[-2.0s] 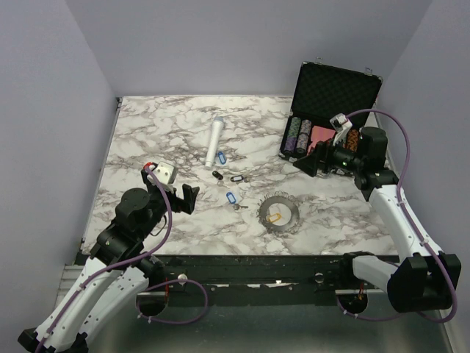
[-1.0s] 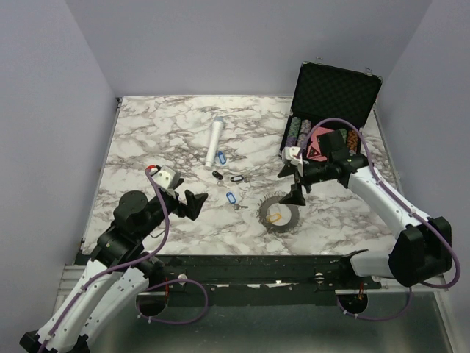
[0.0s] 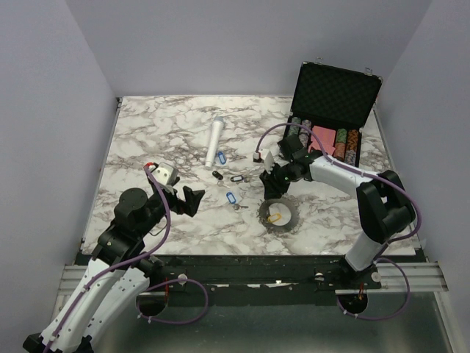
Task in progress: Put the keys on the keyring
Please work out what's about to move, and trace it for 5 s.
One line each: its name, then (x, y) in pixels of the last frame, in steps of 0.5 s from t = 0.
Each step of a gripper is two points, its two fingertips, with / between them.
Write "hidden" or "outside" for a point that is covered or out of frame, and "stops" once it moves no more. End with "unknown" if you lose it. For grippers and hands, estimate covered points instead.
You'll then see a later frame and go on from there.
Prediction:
metal keyring disc with yellow tag: (279, 213) (279, 213) (278, 213) (278, 213) (278, 213) (278, 213) (278, 213) (278, 212) (278, 198) (280, 192) (303, 191)
robot's left gripper: (181, 178)/(204, 190) (180, 177)/(204, 189) (180, 177)/(204, 189) (180, 177)/(204, 189) (180, 177)/(204, 189) (180, 177)/(204, 189) (180, 177)/(203, 189) (187, 179)/(208, 193) (199, 182)/(217, 201) stops
robot's right gripper: (265, 198)/(268, 192) (265, 198)/(268, 193) (265, 200)/(268, 196) (266, 199)/(267, 196) (265, 198)/(267, 195) (266, 198)/(267, 196) (266, 197)/(266, 197) (269, 192)/(269, 192) (278, 181)/(278, 181) (291, 176)/(291, 176) (311, 180)/(311, 180)

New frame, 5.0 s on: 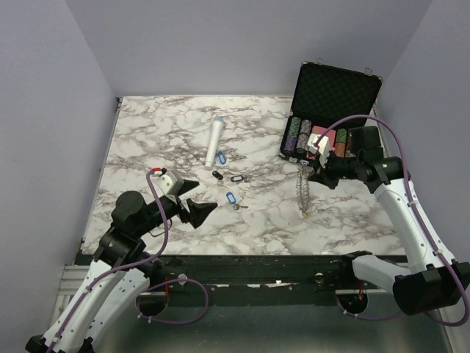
metal keyring disc with yellow tag: (303, 190) (303, 197) (286, 204) (280, 205) stops
robot's left gripper: (200, 183)/(217, 203) (201, 184)/(217, 204) (201, 184)/(217, 204) (201, 184)/(217, 203) (216, 194)/(232, 209) (215, 195)/(234, 204) (211, 192)/(232, 200) (210, 178)/(232, 182) (217, 165)/(237, 167) (204, 162)/(225, 166) (176, 179)/(200, 188)
robot's right gripper: (308, 178)/(308, 178) (306, 186)/(306, 186) (277, 195)/(277, 195) (259, 202)/(259, 202) (280, 183)/(283, 170) (289, 190)/(296, 170) (289, 190)/(295, 169) (289, 189)/(295, 169) (289, 188)/(295, 168) (274, 186)/(279, 169) (244, 167)/(249, 154)

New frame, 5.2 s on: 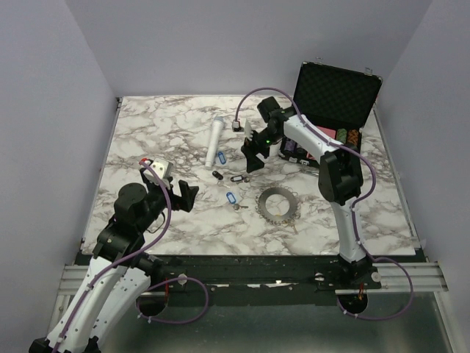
key with black-and-white tag: (239, 179) (239, 179) (239, 179) (239, 179) (239, 179) (239, 181) (239, 180) (242, 179) (249, 185) (260, 195) (269, 205)
robot's left gripper: (174, 177)/(198, 186) (172, 176)/(196, 185) (171, 175)/(195, 185) (170, 175)/(195, 184) (170, 175)/(195, 184) (170, 175)/(195, 184) (171, 175)/(195, 184) (176, 175)/(199, 186) (204, 180)/(219, 197) (242, 195)/(249, 212) (257, 200)/(260, 209)
robot's right gripper: (247, 172)/(249, 158) (247, 178)/(247, 166) (246, 177)/(246, 169) (246, 179)/(245, 174) (244, 179)/(244, 176) (243, 179)/(243, 179) (242, 173)/(242, 173) (243, 173)/(243, 173) (252, 178)/(252, 178) (268, 195)/(268, 195) (271, 198)/(271, 198)

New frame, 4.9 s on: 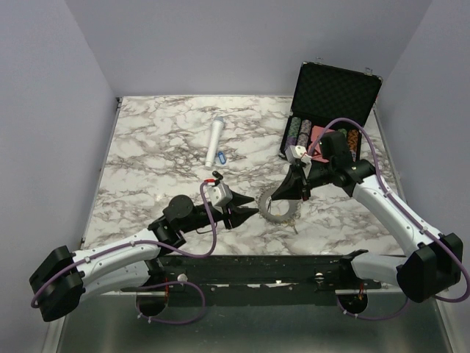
key with black-and-white tag: (269, 204) (269, 205) (270, 206) (271, 206) (270, 207) (270, 207) (270, 207) (268, 207) (266, 207) (265, 211) (268, 214)
robot's left gripper: (255, 199)/(259, 209) (262, 198)/(264, 203) (266, 197)/(268, 202) (268, 200)/(270, 204) (266, 199)/(269, 205) (268, 200)/(271, 206) (270, 203)/(271, 206) (272, 204)/(272, 204) (267, 203)/(267, 203) (267, 210)/(267, 210) (268, 212)/(268, 212)
robot's right gripper: (271, 197)/(271, 197) (272, 200)/(272, 200) (272, 200)/(272, 200) (272, 201)/(272, 201) (272, 201)/(272, 201) (272, 201)/(272, 201) (271, 201)/(271, 201) (271, 201)/(271, 201) (274, 209)/(272, 202) (275, 212)/(271, 202) (273, 214)/(270, 206)

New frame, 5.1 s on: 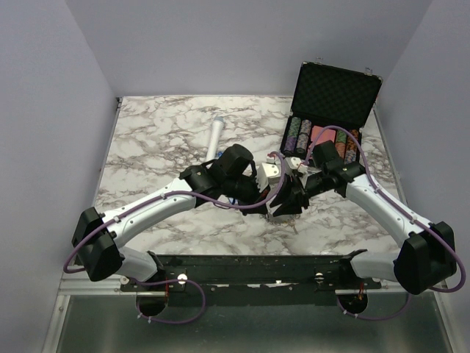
key with black-and-white tag: (268, 215) (268, 215) (269, 215) (268, 214) (268, 214) (268, 213) (269, 212) (270, 211) (270, 211) (270, 210) (281, 202)
robot's left gripper: (267, 212)/(267, 212) (269, 212)/(269, 212) (269, 211)/(269, 211) (253, 200)/(259, 212) (256, 200)/(260, 213) (264, 200)/(267, 208) (267, 202)/(269, 207) (269, 204)/(270, 207) (271, 206)/(271, 206) (267, 201)/(271, 211) (249, 199)/(258, 216)
robot's right gripper: (273, 214)/(270, 206) (271, 214)/(269, 208) (270, 210)/(270, 210) (269, 210)/(269, 210) (269, 209)/(269, 209) (269, 208)/(269, 208) (269, 207)/(269, 207) (270, 206)/(270, 206) (270, 206)/(270, 206) (270, 205)/(270, 205) (283, 195)/(283, 195)

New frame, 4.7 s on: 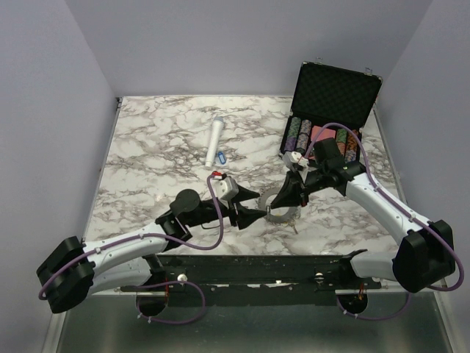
key with black-and-white tag: (269, 210) (292, 194) (332, 201) (341, 209) (330, 207) (323, 205) stops
robot's left gripper: (260, 195)/(267, 212) (245, 198)/(254, 215) (214, 186)/(232, 204) (196, 192)/(217, 210) (192, 191)/(214, 209) (192, 190)/(213, 209) (192, 191)/(213, 209) (192, 190)/(213, 209) (203, 195)/(222, 211) (219, 206)/(235, 215) (228, 210)/(245, 214)
robot's right gripper: (271, 205)/(271, 205) (293, 187)/(293, 187) (343, 196)/(343, 196) (345, 208)/(345, 208) (330, 203)/(330, 203) (318, 200)/(318, 200) (316, 202)/(316, 201) (315, 194)/(318, 191) (306, 187)/(307, 183) (300, 216)/(298, 197) (294, 212)/(292, 196)

